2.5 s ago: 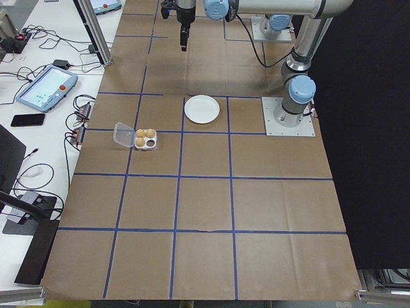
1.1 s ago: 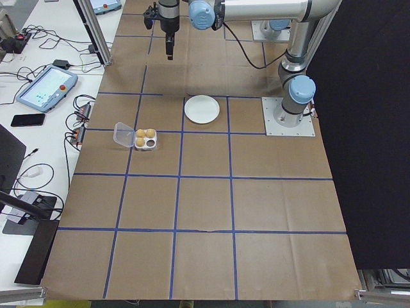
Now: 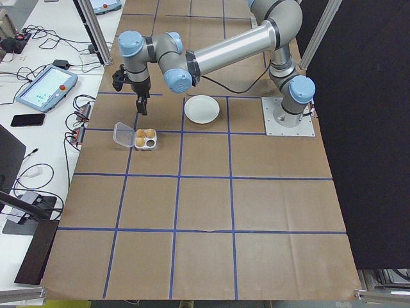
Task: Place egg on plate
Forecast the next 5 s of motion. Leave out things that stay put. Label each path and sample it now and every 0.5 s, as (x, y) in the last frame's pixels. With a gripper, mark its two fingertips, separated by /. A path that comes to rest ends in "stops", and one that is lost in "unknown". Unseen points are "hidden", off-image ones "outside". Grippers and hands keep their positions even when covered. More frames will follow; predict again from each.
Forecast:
brown egg: (151, 133) (151, 133) (151, 133) (151, 133) (151, 133) (150, 133) (150, 133) (154, 123) (174, 107) (191, 101) (191, 105)
robot's left gripper: (145, 114)/(148, 98) (145, 129)/(148, 114) (146, 138)/(148, 123) (150, 138)/(152, 125) (150, 137)/(151, 127) (150, 136)/(151, 130) (150, 133)/(150, 131) (151, 124)/(151, 123) (172, 104)/(172, 103) (199, 101)/(199, 100) (202, 110)/(201, 97)

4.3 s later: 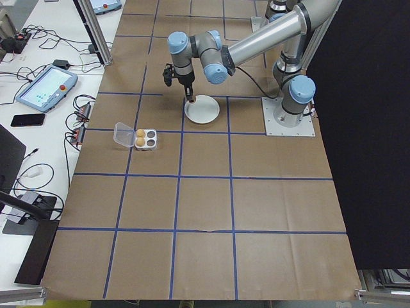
brown egg: (192, 99) (191, 103) (191, 108) (191, 111) (191, 111) (191, 111) (191, 111) (191, 111) hidden hidden hidden
robot's left gripper: (190, 99)/(190, 98) (202, 108)/(201, 98) (201, 109)/(200, 96) (189, 99)/(188, 85) (174, 96)/(175, 82) (162, 111)/(168, 96) (146, 124)/(159, 111) (132, 129)/(151, 122) (131, 138)/(150, 132) (132, 141)/(150, 135) (133, 143)/(149, 138)

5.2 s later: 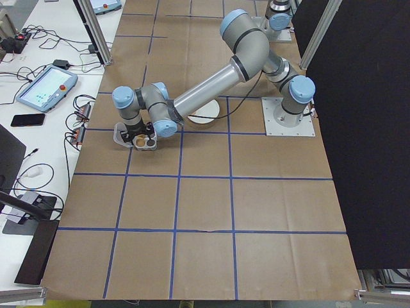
brown egg: (140, 142) (141, 141) (141, 139) (140, 133) (162, 116) (184, 98) (198, 98) (196, 102) (193, 105) (190, 103) hidden
robot's left gripper: (134, 143)/(148, 139) (138, 143)/(146, 140) (138, 142)/(145, 139) (137, 134)/(143, 132) (156, 121)/(161, 117) (183, 101)/(185, 97) (198, 101)/(199, 94) (198, 105)/(200, 92) (193, 102)/(193, 89) (179, 96)/(177, 82) (158, 111)/(157, 97)

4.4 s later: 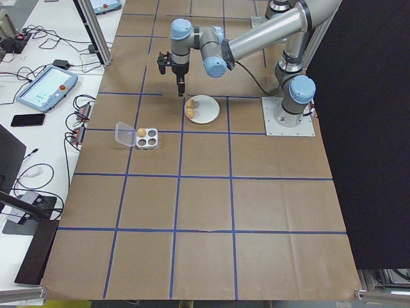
brown egg: (142, 133) (142, 133) (142, 133) (142, 133) (142, 133) (142, 133) (141, 133) (143, 130) (161, 119) (179, 108) (192, 102)
robot's left gripper: (182, 96)/(180, 83) (162, 107)/(161, 93) (142, 131)/(143, 116) (144, 138)/(145, 123) (142, 139)/(143, 125) (141, 138)/(142, 128) (142, 135)/(143, 131) (142, 133)/(142, 129) (154, 116)/(154, 113) (184, 102)/(183, 99) (194, 105)/(194, 102)

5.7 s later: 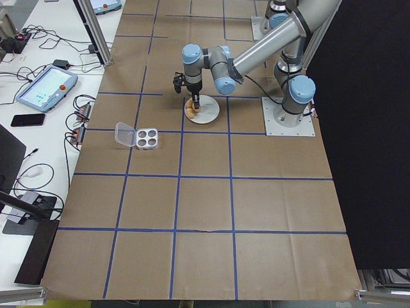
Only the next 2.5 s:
robot's left gripper: (197, 109)/(195, 97) (198, 100)/(196, 87) (205, 79)/(201, 66) (204, 58)/(200, 45) (201, 52)/(199, 40) (200, 52)/(200, 39)

